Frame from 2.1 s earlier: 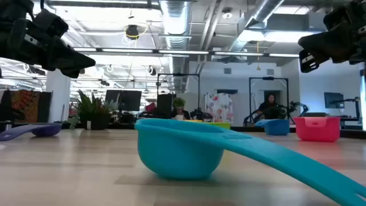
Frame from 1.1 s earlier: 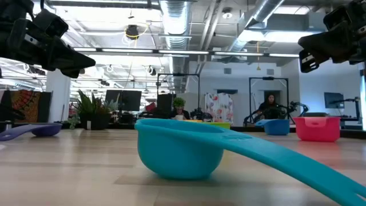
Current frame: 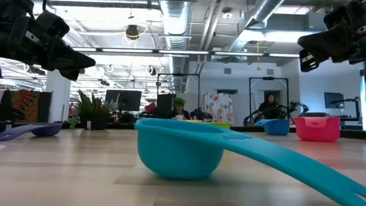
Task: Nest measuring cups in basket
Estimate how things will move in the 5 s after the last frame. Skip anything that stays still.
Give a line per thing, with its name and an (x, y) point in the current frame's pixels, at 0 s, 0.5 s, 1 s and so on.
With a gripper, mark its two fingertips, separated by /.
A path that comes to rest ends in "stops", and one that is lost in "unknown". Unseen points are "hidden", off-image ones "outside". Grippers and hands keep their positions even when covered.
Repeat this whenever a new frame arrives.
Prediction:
pink measuring cup: (317, 128) (317, 128) (317, 128) (317, 128) (317, 128) (317, 128) (317, 128) (317, 128) (317, 128) (317, 128) (321, 121)
robot's left gripper: (94, 64)/(94, 63) (101, 66)/(101, 65) (102, 69)/(102, 69) (96, 71)/(96, 71) (94, 73)/(94, 73) (100, 72)/(102, 68) (99, 79)/(102, 76) (104, 76)/(108, 74) (114, 78)/(116, 75) (132, 77)/(134, 73) (167, 75)/(170, 71)
robot's right gripper: (299, 40)/(297, 42) (284, 47)/(283, 49) (278, 75)/(279, 78) (274, 88)/(279, 94) (280, 86)/(286, 91) (274, 87)/(279, 90) (254, 72)/(261, 76) (268, 84)/(276, 88) (307, 103)/(316, 107) (322, 119)/(335, 120) (329, 128)/(332, 128)

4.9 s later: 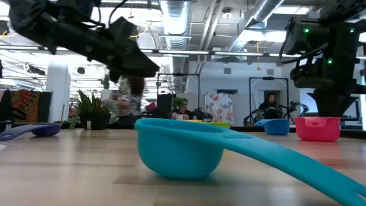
pink measuring cup: (317, 128) (335, 90) hidden hidden (364, 63) (351, 50) (339, 37) (345, 33) (356, 55) (357, 75) (356, 87)
orange measuring cup: hidden hidden hidden (335, 111) (355, 129) (353, 128) (352, 127) (352, 127) (352, 127) (340, 113) (335, 111)
robot's left gripper: (159, 75)/(162, 70) (195, 66)/(199, 59) (192, 61)/(197, 54) (190, 62)/(195, 56) (190, 62)/(195, 57) (191, 60)/(195, 55) (184, 72)/(188, 69) (175, 80)/(180, 78) (173, 79)/(178, 75) stops
robot's right gripper: (326, 128)/(332, 127) (341, 89)/(342, 89) outside outside outside (342, 29)/(340, 31) (309, 11)/(305, 10) (325, 41)/(322, 40) outside outside outside

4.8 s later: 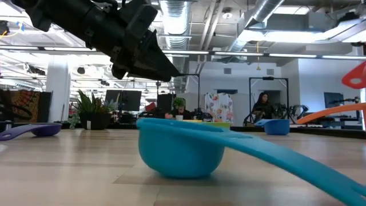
pink measuring cup: (356, 76) (356, 102) (356, 123) (356, 123) (356, 123) (356, 123) (355, 123) (352, 122) (341, 110) stops
robot's left gripper: (173, 76)/(178, 73) (173, 77)/(178, 73) (172, 77)/(178, 74) (171, 82)/(176, 80) (190, 82)/(194, 84) (190, 86)/(194, 87) (190, 86)/(194, 86) (189, 86)/(194, 87) (189, 87)/(194, 87) (190, 86)/(195, 86) (187, 94)/(191, 95)
robot's right gripper: outside outside (314, 4)/(286, 8) outside outside outside outside outside outside (355, 94)/(346, 97) (334, 126)/(333, 125)

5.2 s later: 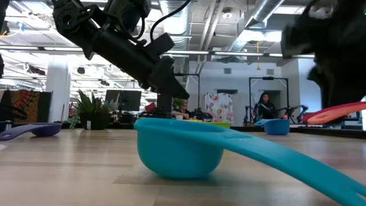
pink measuring cup: (340, 110) (339, 109) (339, 108) (339, 108) (339, 108) (342, 110) (349, 120) (328, 123) (316, 123) (316, 123) (313, 122)
orange measuring cup: (337, 114) (349, 117) (360, 119) (362, 119) (362, 119) (360, 122) (347, 134) (325, 130) (315, 129) (314, 129) (310, 129)
robot's left gripper: (185, 98)/(189, 99) (201, 81)/(204, 77) (258, 86)/(266, 84) (287, 106)/(297, 104) (290, 98)/(301, 97) (301, 118)/(313, 118) (337, 105)/(356, 100) (335, 101)/(354, 96) (313, 81)/(328, 75) (304, 121)/(318, 121) (332, 97)/(352, 91)
robot's right gripper: (335, 126)/(328, 126) (353, 100)/(341, 104) outside outside outside outside outside outside outside outside (352, 117)/(352, 118)

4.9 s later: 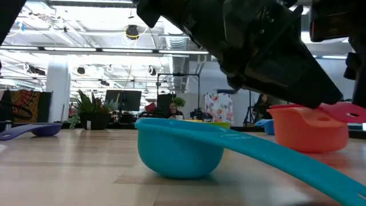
pink measuring cup: (315, 122) (309, 123) (304, 123) stops
orange measuring cup: (311, 129) (307, 129) (303, 128) stops
blue measuring cup: (276, 126) (276, 126) (276, 126) (276, 126) (276, 126) (276, 126) (276, 126) (276, 126) (276, 126) (276, 113) (284, 93)
robot's left gripper: (329, 100)/(348, 95) (295, 87)/(307, 82) (271, 139)/(281, 143) (293, 125)/(305, 127) (258, 71)/(265, 69) (218, 78)/(222, 75) (177, 68)/(182, 62) (174, 74)/(179, 70) (171, 81)/(175, 77) (169, 83)/(174, 80) (169, 84)/(174, 80)
robot's right gripper: (357, 117)/(356, 119) outside (356, 120)/(356, 121) (350, 121)/(350, 122) (316, 54)/(317, 56) (283, 68)/(287, 70) (277, 88)/(285, 87) (278, 108)/(290, 108) (281, 130)/(291, 129) (278, 118)/(279, 118) (283, 97)/(284, 97)

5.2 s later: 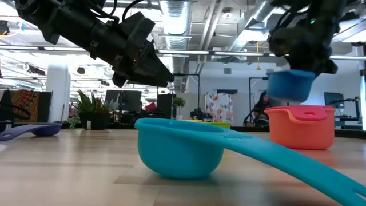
blue measuring cup: (290, 85) (300, 71) (299, 82) (300, 105) (301, 119) stops
robot's left gripper: (169, 83)/(174, 79) (170, 82)/(175, 77) (170, 82)/(175, 78) (170, 82)/(175, 78) (174, 90)/(180, 86) (169, 94)/(176, 91) (164, 97)/(170, 94) (157, 109)/(163, 107) (154, 111)/(160, 110) stops
robot's right gripper: (291, 96)/(291, 97) (297, 93)/(298, 94) (299, 102)/(301, 103) (299, 101)/(306, 106) (284, 74)/(291, 82) (235, 76)/(242, 81) (202, 90)/(208, 94) (191, 109)/(202, 111) (196, 116)/(203, 117) (195, 121)/(201, 122) (202, 123)/(204, 124)

